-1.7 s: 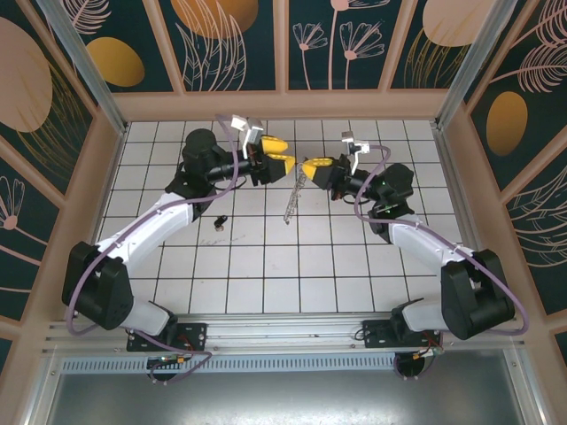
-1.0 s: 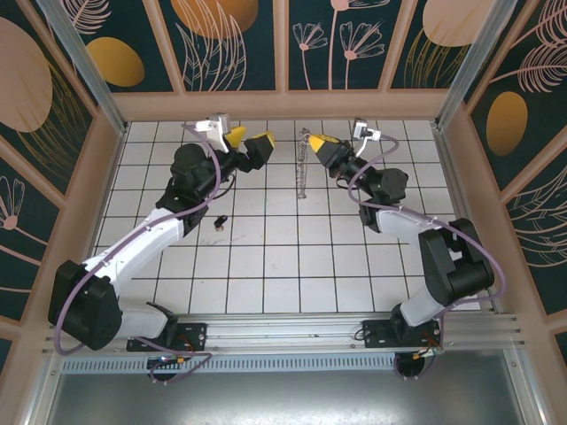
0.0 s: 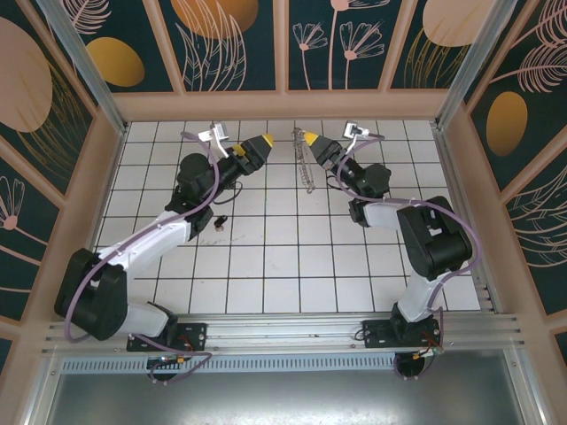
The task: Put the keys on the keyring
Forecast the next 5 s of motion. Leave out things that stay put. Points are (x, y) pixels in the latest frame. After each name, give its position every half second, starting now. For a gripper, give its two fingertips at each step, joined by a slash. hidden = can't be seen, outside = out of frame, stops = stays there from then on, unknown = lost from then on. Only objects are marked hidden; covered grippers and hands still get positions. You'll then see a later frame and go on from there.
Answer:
large metal keyring with small rings: (303, 160) (300, 163) (298, 166) (295, 168) (291, 169) stops
robot's left gripper: (255, 142)/(269, 136) (278, 145)/(281, 142) (282, 147)/(284, 145) (287, 152)/(288, 150) (288, 149)/(290, 148) (288, 149)/(290, 147) (287, 148)/(289, 146) (286, 148)/(288, 146) (284, 147)/(287, 145) (285, 149)/(287, 147) (288, 150)/(290, 148)
robot's right gripper: (307, 133)/(307, 133) (312, 137)/(312, 137) (303, 143)/(303, 143) (298, 141)/(298, 141) stops

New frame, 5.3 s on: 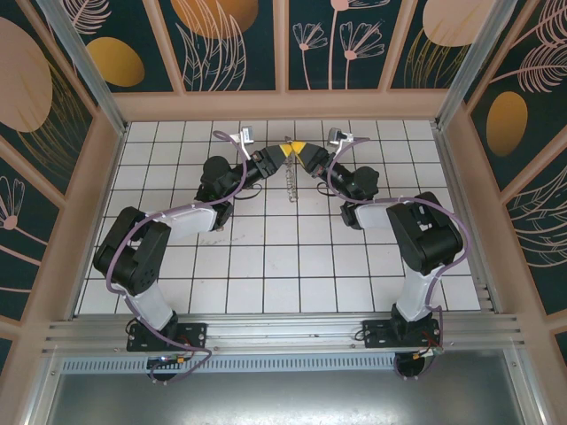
large metal keyring with small rings: (291, 169) (289, 170) (290, 172) (297, 173) (302, 174) (304, 177) (305, 182) (305, 183) (316, 174) (312, 168) (300, 170)
robot's left gripper: (287, 149)/(290, 147) (287, 146)/(288, 145) (288, 146)/(288, 146) (301, 137)/(301, 137) (301, 149)/(302, 149) (305, 154)/(305, 154) (305, 154)/(305, 154) (305, 154)/(305, 154) (286, 143)/(291, 147) (292, 140)/(294, 141) (298, 143)/(299, 143)
robot's right gripper: (294, 143)/(294, 143) (293, 143)/(293, 143) (295, 142)/(294, 143) (327, 141)/(325, 143) (331, 149)/(330, 148) (320, 153)/(319, 151) (313, 154)/(312, 153) (310, 153)/(310, 153) (317, 149)/(317, 149) (319, 141)/(319, 141) (313, 140)/(313, 140)

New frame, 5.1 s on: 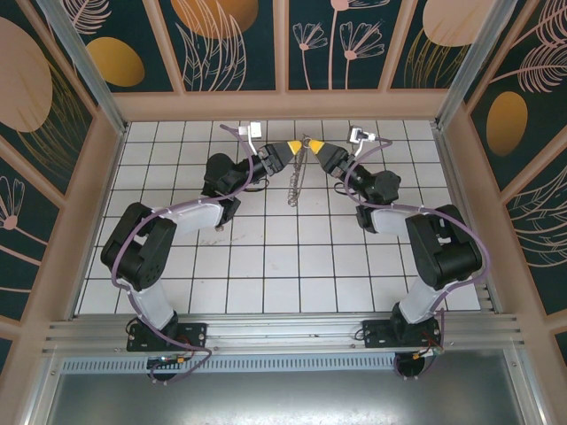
large metal keyring with small rings: (298, 171) (305, 166) (304, 166) (304, 167) (303, 168) (303, 168) (302, 168) (303, 172) (311, 174) (307, 174) (298, 171)
robot's left gripper: (298, 143)/(299, 144) (301, 145)/(302, 145) (302, 146)/(302, 146) (302, 146)/(303, 146) (302, 145)/(302, 145) (302, 145)/(302, 145) (302, 144)/(302, 144) (303, 147)/(303, 147) (308, 150)/(308, 150) (304, 152)/(304, 152) (297, 150)/(297, 150)
robot's right gripper: (312, 141)/(312, 141) (309, 141)/(309, 141) (308, 142)/(308, 142) (307, 142)/(307, 142) (307, 141)/(307, 141) (307, 141)/(307, 141) (307, 141)/(307, 141) (318, 138)/(316, 139) (349, 145)/(349, 145) (342, 161)/(345, 162) (331, 169)/(335, 170)

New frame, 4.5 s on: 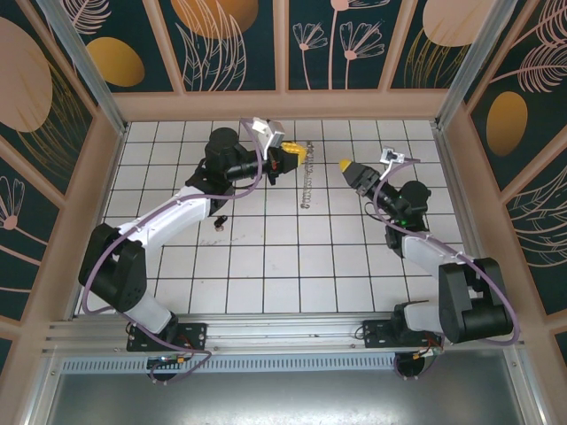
large metal keyring with small rings: (307, 174) (298, 171) (288, 167) (267, 148) (245, 124) (237, 121) (231, 122) (233, 122) (237, 121) stops
robot's left gripper: (304, 151)/(304, 151) (297, 150)/(297, 150) (286, 143)/(286, 143) (256, 123)/(256, 123) (233, 103)/(233, 103) (224, 98)/(224, 98) (224, 97)/(224, 97) (225, 97)/(225, 97) (227, 98)/(227, 98) stops
robot's right gripper: (342, 160)/(345, 161) (331, 169)/(335, 170) (303, 192)/(308, 191) (271, 217)/(278, 215) (234, 224)/(240, 221) (217, 229)/(222, 227) (216, 230)/(221, 228) (215, 227)/(220, 225) (217, 226)/(217, 226) (239, 233)/(239, 233) (222, 220)/(229, 218)

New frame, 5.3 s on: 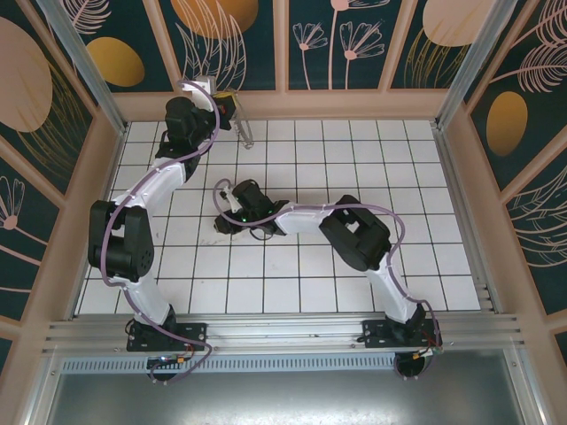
large metal keyring with small rings: (239, 119) (240, 121) (244, 121) (245, 120) (250, 127) (253, 135) stops
key with black tag: (221, 224) hidden (219, 228) (239, 239) (280, 237) (305, 235) stops
robot's left gripper: (230, 95)/(231, 95) (231, 95)/(231, 95) (231, 95)/(231, 95) (231, 96)/(231, 96) (237, 99)/(237, 99) (243, 113)/(244, 113) stops
robot's right gripper: (218, 223)/(225, 220) (213, 227)/(220, 224) (216, 227)/(216, 227) (235, 229)/(235, 229) (291, 234)/(292, 234) (314, 234)/(314, 234) stops

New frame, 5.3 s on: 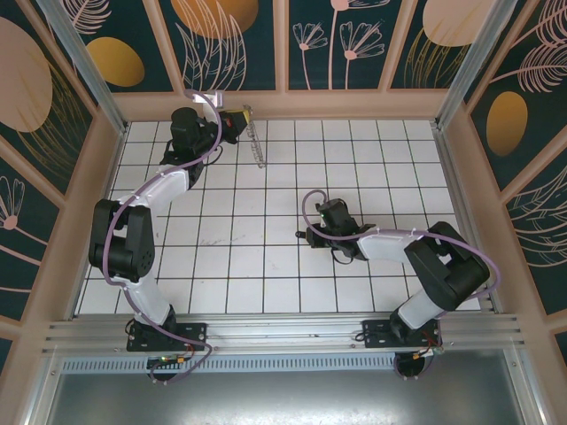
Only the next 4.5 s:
large metal keyring with small rings: (254, 136) (255, 137) (257, 135) (273, 152) (287, 165) (298, 173) (304, 179) (305, 183) (303, 175) (305, 176)
key with black tag: (305, 235) (304, 235) (310, 223) (326, 200) (337, 185) (338, 181) (334, 176) (327, 172) (317, 169) (312, 168)
robot's left gripper: (246, 113)/(246, 113) (246, 112)/(246, 112) (248, 112)/(248, 112) (270, 124)/(271, 125) (282, 143)/(282, 143) (296, 151)/(296, 151) (302, 156)/(302, 157) (303, 159)/(303, 160) stops
robot's right gripper: (310, 233)/(314, 233) (310, 233)/(311, 233) (314, 213)/(314, 213) (334, 180)/(334, 180) (342, 176)/(342, 176) (342, 171)/(342, 171) (342, 162)/(342, 162) (330, 159)/(330, 159) (320, 157)/(320, 157) (315, 155)/(315, 155)

